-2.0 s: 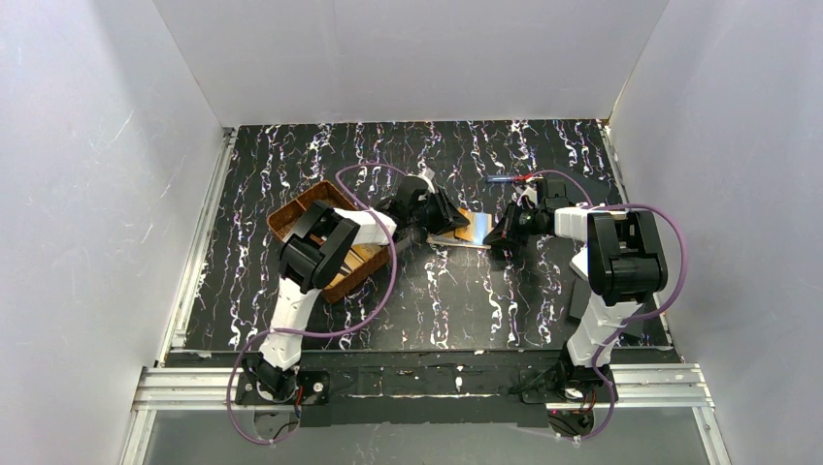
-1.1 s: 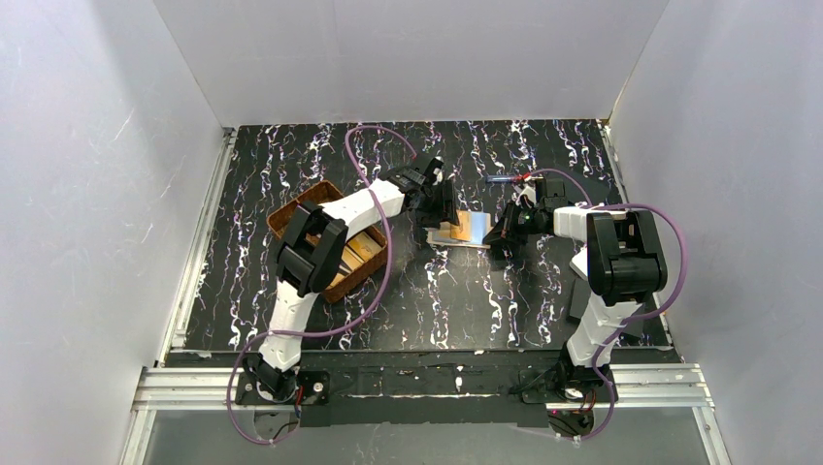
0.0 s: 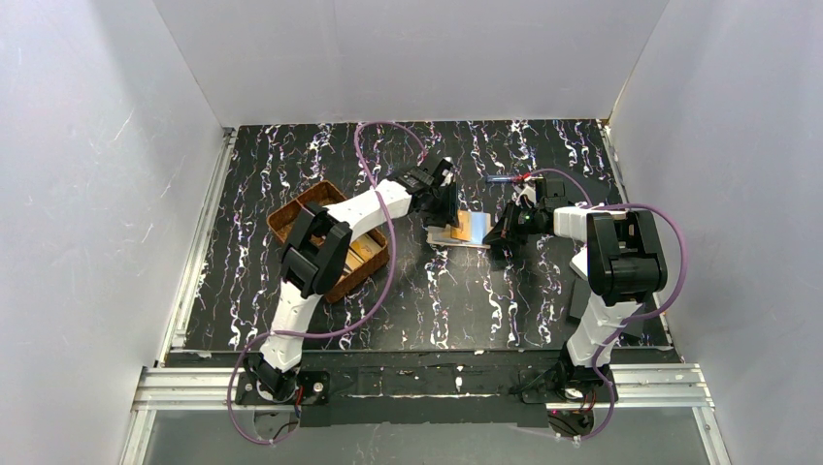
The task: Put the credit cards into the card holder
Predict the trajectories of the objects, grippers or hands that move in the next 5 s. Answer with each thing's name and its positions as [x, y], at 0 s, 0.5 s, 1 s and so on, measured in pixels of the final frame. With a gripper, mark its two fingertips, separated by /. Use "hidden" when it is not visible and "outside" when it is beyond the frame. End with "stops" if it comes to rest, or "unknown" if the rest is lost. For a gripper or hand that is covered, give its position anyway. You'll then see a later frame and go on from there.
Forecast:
orange credit card: [460, 226] [466, 229] [472, 232] [478, 234] stops
robot's left gripper: [446, 225]/[456, 225] [455, 225]/[462, 225] [467, 228]/[477, 228] [474, 232]/[482, 231] [480, 238]/[483, 237] [480, 239]/[480, 239] stops
robot's right gripper: [485, 240]/[485, 240] [485, 240]/[485, 240] [487, 239]/[489, 240] [491, 233]/[495, 235] [501, 243]/[507, 246] [496, 238]/[501, 242] [496, 241]/[502, 245] [494, 241]/[499, 246] [488, 238]/[493, 244] [491, 242]/[498, 251] [494, 240]/[500, 247]

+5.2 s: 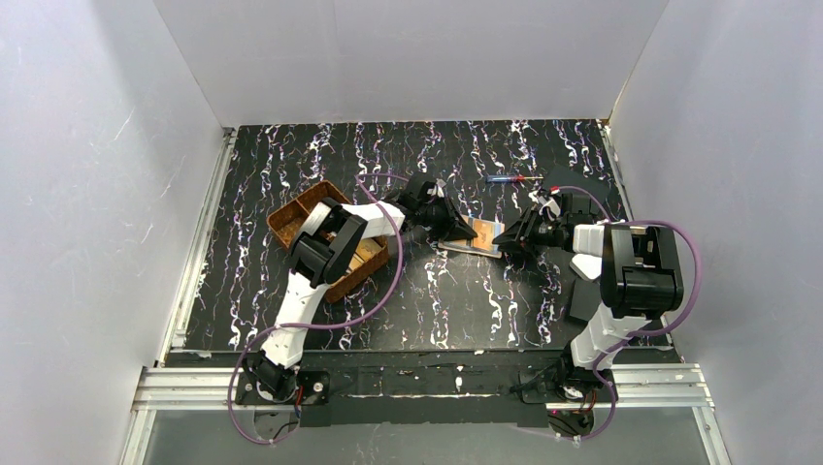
orange credit card: [481, 234] [482, 233] [480, 231] [479, 230] [475, 231] [468, 233] [461, 234] stops
robot's left gripper: [476, 236]/[476, 236] [477, 236]/[477, 236] [477, 234]/[477, 234] [472, 236]/[479, 229] [461, 242]/[473, 233] [439, 225]/[454, 217] [382, 245]/[403, 240] [323, 265]/[347, 252] [328, 267]/[348, 255] [328, 273]/[343, 260] [320, 284]/[341, 263]
robot's right gripper: [494, 240]/[499, 246] [493, 240]/[499, 247] [490, 239]/[492, 243] [489, 230]/[490, 231] [490, 233]/[490, 233] [470, 230]/[477, 234] [441, 227]/[455, 233] [386, 236]/[405, 234] [361, 215]/[381, 214] [362, 219]/[387, 215] [378, 241]/[405, 235]

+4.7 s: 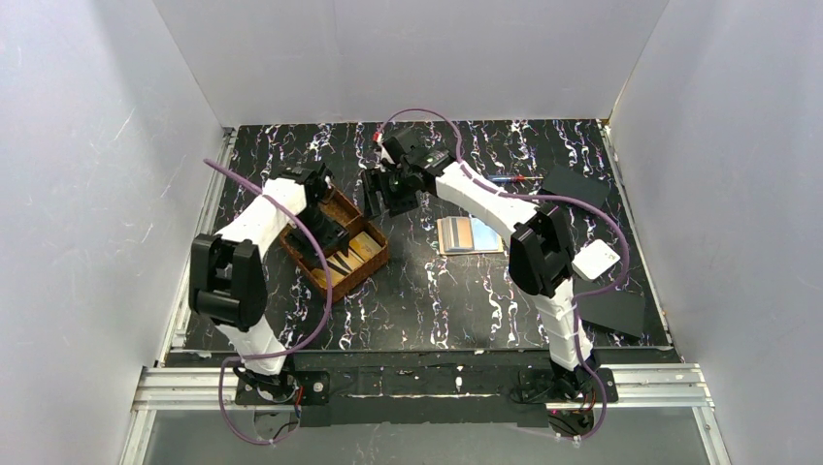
robot's left gripper: [329, 272]/[344, 260] [319, 286]/[341, 265] [329, 283]/[345, 261] [333, 277]/[343, 264] [336, 263]/[336, 263] [326, 263]/[341, 249] [300, 238]/[326, 219] [255, 237]/[282, 200] [262, 215]/[288, 179] stops
robot's right gripper: [365, 219]/[389, 214] [377, 242]/[405, 237] [378, 241]/[405, 237] [377, 240]/[404, 238] [378, 242]/[405, 240] [380, 242]/[406, 240] [372, 214]/[400, 200] [327, 239]/[346, 219] [346, 247]/[360, 231] stops

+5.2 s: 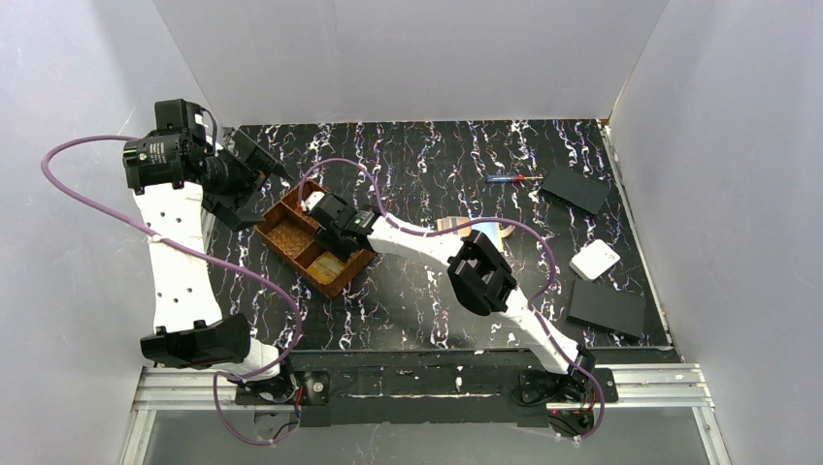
robot's left gripper: [264, 217]/[291, 181] [265, 218]/[292, 183] [266, 219]/[292, 183] [266, 220]/[293, 184] [267, 221]/[293, 185] [266, 226]/[293, 191] [268, 288]/[286, 250] [292, 303]/[307, 270] [298, 293]/[314, 259] [302, 290]/[318, 257] [314, 285]/[330, 257]
robot's right gripper: [343, 250]/[360, 230] [353, 241]/[356, 236] [339, 253]/[356, 235] [336, 257]/[355, 237] [343, 246]/[351, 238] [350, 238]/[360, 227] [346, 249]/[362, 231] [353, 239]/[363, 228] [353, 234]/[364, 222] [360, 228]/[370, 217] [363, 224]/[373, 214]

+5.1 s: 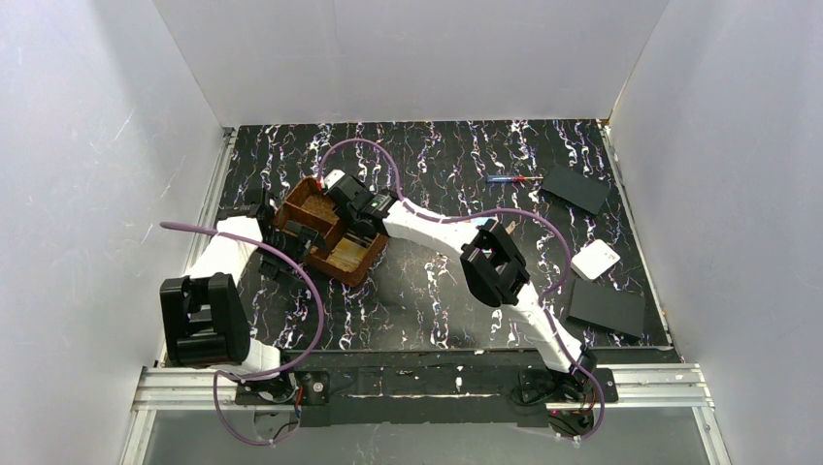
robot's right gripper: [362, 225]/[373, 215] [365, 220]/[376, 210] [364, 224]/[376, 214] [347, 239]/[369, 216] [345, 248]/[366, 225] [347, 246]/[366, 226] [354, 239]/[367, 226] [344, 252]/[357, 243] [337, 250]/[350, 249] [347, 251]/[365, 243] [336, 259]/[350, 254]

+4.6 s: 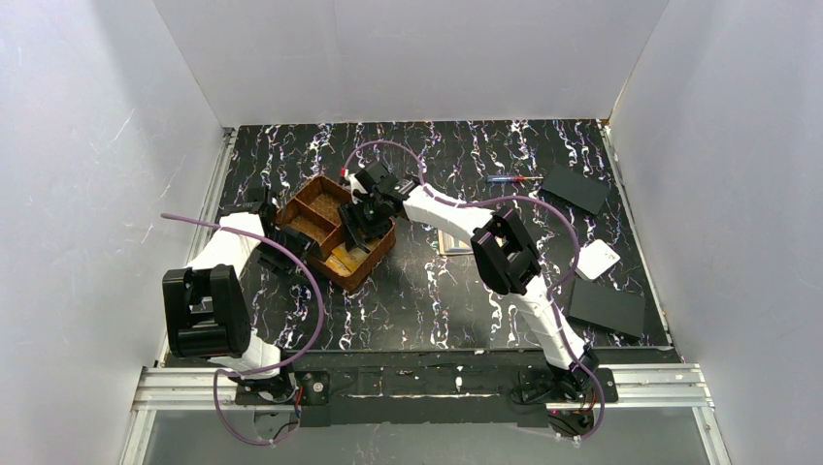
robot's left gripper: [310, 281]/[322, 264] [310, 282]/[322, 266] [312, 282]/[322, 268] [313, 281]/[321, 272] [315, 280]/[320, 274] [316, 279]/[319, 275] [318, 278]/[321, 275] [318, 277]/[320, 275] [318, 278]/[320, 275] [300, 276]/[319, 255] [316, 236]/[330, 216]
robot's right gripper: [346, 249]/[364, 240] [339, 258]/[353, 252] [323, 262]/[335, 263] [330, 238]/[339, 237] [350, 237]/[362, 224] [350, 249]/[364, 232] [357, 237]/[365, 227] [363, 224]/[367, 220] [370, 224]/[370, 224] [366, 215]/[366, 215] [349, 214]/[349, 214]

